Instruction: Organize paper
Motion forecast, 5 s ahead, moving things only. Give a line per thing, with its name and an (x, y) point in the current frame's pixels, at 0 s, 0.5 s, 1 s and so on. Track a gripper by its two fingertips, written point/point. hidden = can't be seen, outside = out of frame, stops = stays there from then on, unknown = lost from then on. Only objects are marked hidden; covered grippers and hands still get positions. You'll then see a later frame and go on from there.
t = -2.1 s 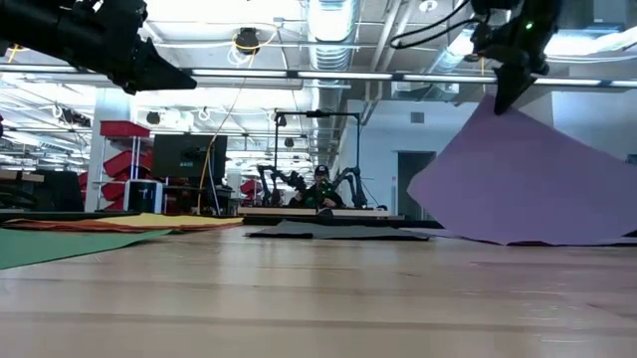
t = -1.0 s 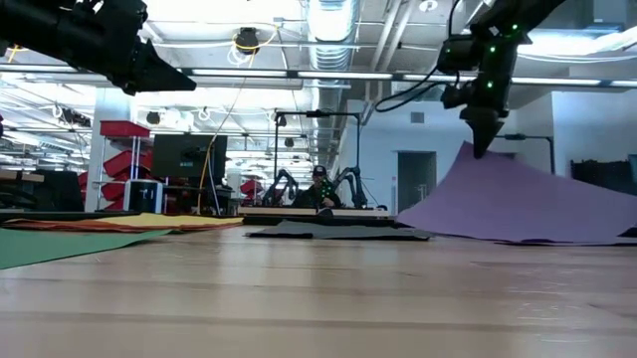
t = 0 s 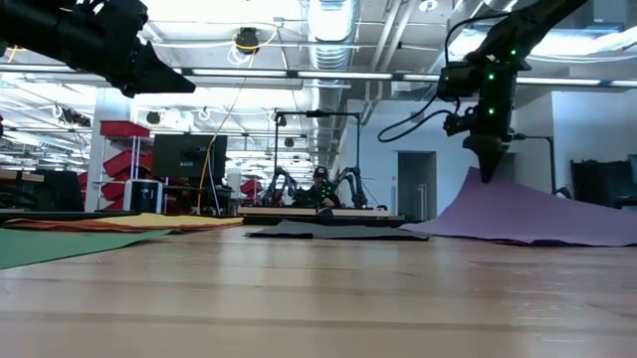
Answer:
purple paper sheet: (523, 215) (523, 215) (523, 216) (523, 216) (523, 226) (523, 232) (523, 233) (523, 233) (523, 233) (523, 233) (529, 233)
right gripper: (485, 183)/(488, 180) (487, 183)/(490, 180) (488, 183)/(491, 180) (486, 182)/(495, 180) (487, 185)/(496, 182) (488, 186)/(494, 184) (460, 184)/(464, 183) (431, 198)/(435, 197) (415, 222)/(419, 221) (410, 230)/(415, 230) (417, 229)/(422, 229)

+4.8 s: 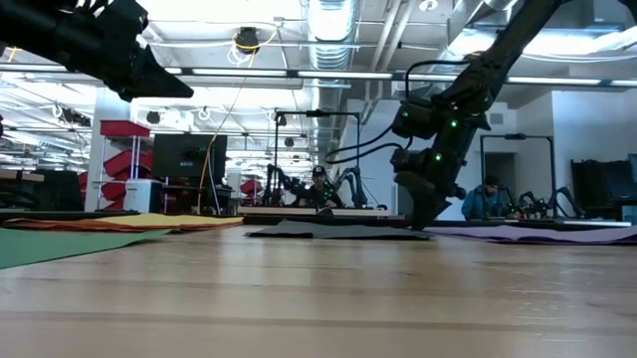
left gripper: (193, 92)/(191, 95) (193, 92)/(191, 95) (192, 95)/(190, 98) (192, 95)/(190, 98) (192, 95)/(190, 98) (193, 96)/(191, 99) (193, 97)/(191, 100) (193, 97)/(191, 100) (192, 102)/(190, 105) (187, 126)/(184, 128) (179, 152)/(175, 154)
right gripper: (415, 230)/(420, 230) (420, 229)/(424, 228) (421, 209)/(424, 208) (471, 227)/(476, 227) (500, 235)/(506, 235) (508, 239)/(514, 239) (509, 242)/(516, 242) (504, 241)/(511, 241) stops

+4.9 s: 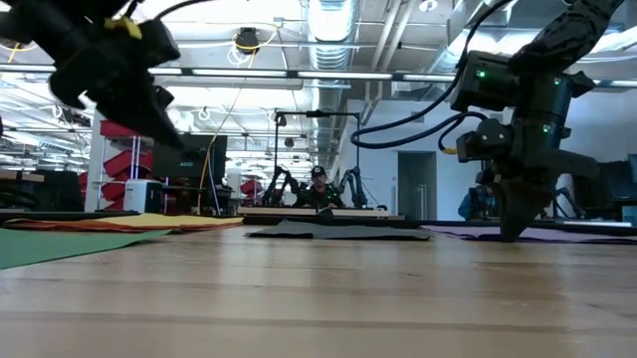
left gripper: (183, 145)/(179, 147) (162, 180)/(158, 182) (142, 216)/(137, 216) (148, 228)/(144, 228) (189, 210)/(185, 211) (196, 206)/(191, 208) (158, 215)/(153, 215) (188, 200)/(183, 201) (217, 186)/(213, 188) (212, 139)/(209, 142) (201, 116)/(199, 120)
right gripper: (506, 241)/(513, 241) (499, 240)/(506, 240) (492, 239)/(499, 239) (490, 239)/(496, 239) (489, 239)/(496, 239) (426, 187)/(430, 190) (392, 192)/(396, 195) (367, 192)/(370, 195) (341, 192)/(344, 195) (278, 184)/(281, 187) (231, 195)/(236, 199)

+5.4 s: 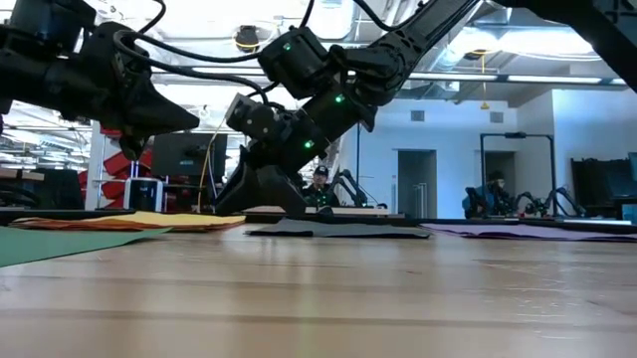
left gripper: (199, 121)/(197, 125) (202, 115)/(200, 119) (204, 106)/(202, 110) (205, 106)/(203, 110) (205, 106)/(203, 110) (205, 106)/(203, 110) (205, 109)/(203, 113) (205, 111)/(203, 115) stops
right gripper: (213, 209)/(219, 215) (212, 218)/(217, 223) (206, 207)/(213, 215) (206, 206)/(213, 216) (206, 202)/(212, 208) (204, 214)/(208, 226) (203, 223)/(206, 231) (202, 220)/(206, 227) (201, 212)/(207, 221) (199, 215)/(205, 229) (202, 225)/(206, 231)

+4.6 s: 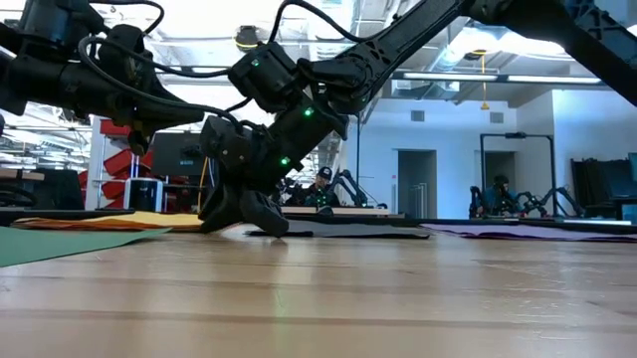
yellow paper sheet: (145, 221) (145, 221) (147, 220) (148, 220) (162, 223) (198, 232) (236, 258) (344, 272) (410, 282) (414, 283) (416, 283)
right gripper: (198, 217)/(204, 232) (203, 227)/(206, 231) (209, 219)/(213, 222) (216, 210)/(220, 213) (237, 218)/(242, 221) (300, 201)/(306, 203) (455, 212)/(462, 212) (569, 225)/(571, 226) (635, 226)/(635, 227) (635, 208)/(635, 209) (554, 190)/(559, 193)

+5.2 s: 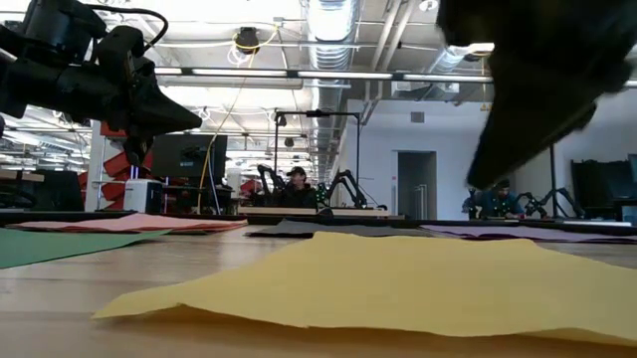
yellow paper sheet: (416, 283) (417, 285) (479, 286) (549, 277) (591, 261) (601, 254) stops
right gripper: (472, 183)/(481, 188) (431, 232)/(439, 237) (477, 254)/(486, 258) (555, 258)/(565, 261) (622, 260)/(633, 261) outside outside outside outside outside outside

